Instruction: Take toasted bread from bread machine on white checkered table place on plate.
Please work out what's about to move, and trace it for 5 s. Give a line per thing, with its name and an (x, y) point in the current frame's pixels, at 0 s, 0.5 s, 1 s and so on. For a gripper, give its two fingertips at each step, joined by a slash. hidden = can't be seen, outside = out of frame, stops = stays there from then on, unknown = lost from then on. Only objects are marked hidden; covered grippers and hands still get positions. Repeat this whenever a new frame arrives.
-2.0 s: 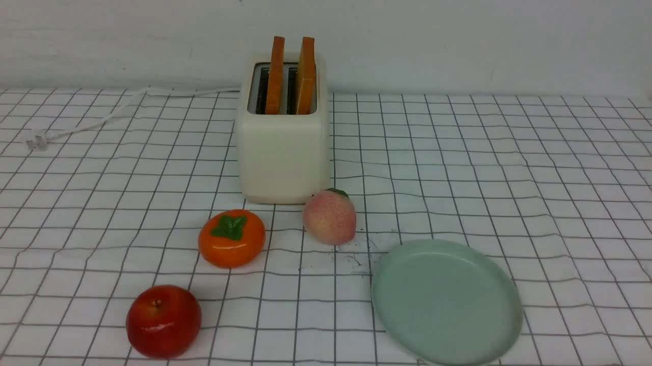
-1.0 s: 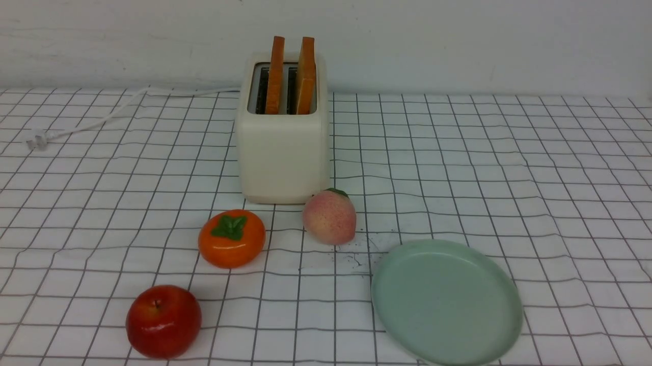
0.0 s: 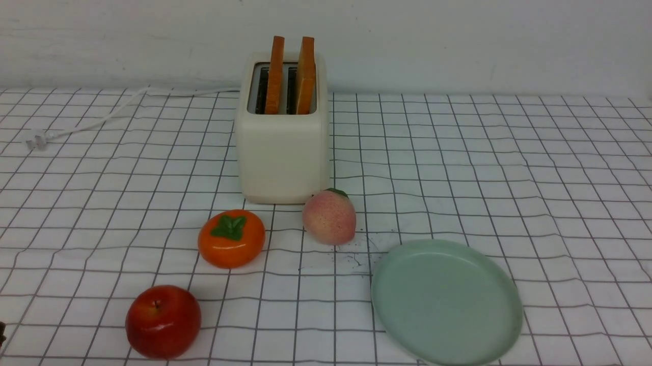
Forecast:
toasted bread slice: (275, 81) (275, 81) (275, 81) (275, 81) (275, 81) (274, 81) (268, 69) (315, 112) (445, 260) (487, 295) (467, 302)
robot's left gripper: outside outside outside (149, 123)/(149, 123) (262, 71)/(282, 72) (256, 71)/(292, 72) (275, 62)/(281, 62) outside (444, 204)/(452, 207) (486, 250)/(494, 251) (460, 248)/(504, 259)

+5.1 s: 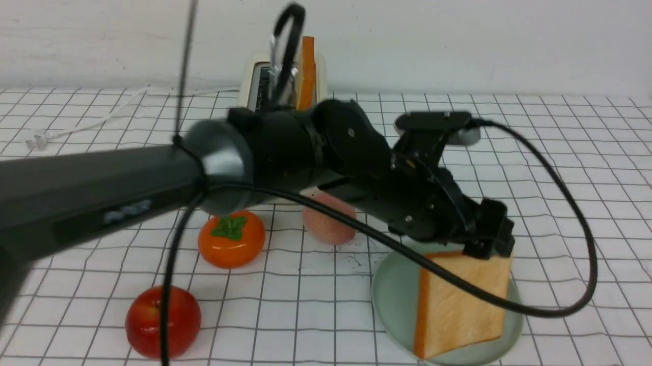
toasted bread slice: (463, 303) (441, 303) stops
toasted bread slice: (306, 81) hidden (306, 81) (306, 81) (306, 81) (304, 75) (322, 59) (447, 128) (514, 291) (438, 289) (443, 290)
robot's left gripper: (456, 231)/(512, 246) (412, 135)/(427, 140) (149, 145)/(149, 145) (6, 143)/(6, 143) (5, 131)/(5, 131) (5, 131)/(5, 131) (5, 130)/(5, 130) (7, 153)/(7, 153) (57, 269)/(57, 269) (88, 322)/(88, 322) (86, 319)/(86, 319)
robot's right gripper: outside outside (510, 196)/(512, 196) (356, 106)/(361, 104) (291, 67)/(333, 65) (297, 76)/(309, 76) outside (484, 67)/(494, 63) (498, 277)/(507, 277) (465, 258)/(470, 261) (492, 220)/(523, 228)

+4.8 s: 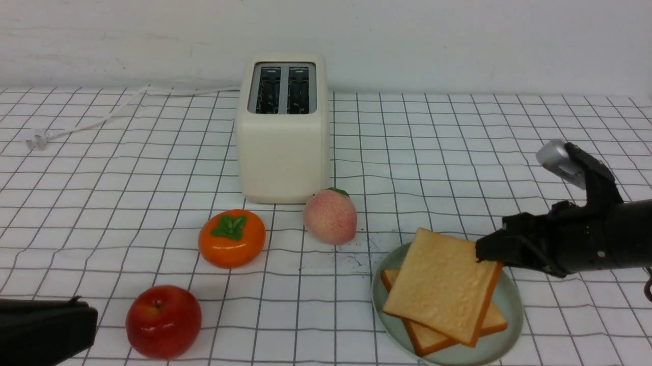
robot's left gripper: (89, 322)/(89, 322) (46, 254)/(46, 254) outside outside outside outside outside outside outside outside outside
robot's right gripper: (473, 250)/(489, 256) (579, 230)/(604, 232) outside outside outside outside stops

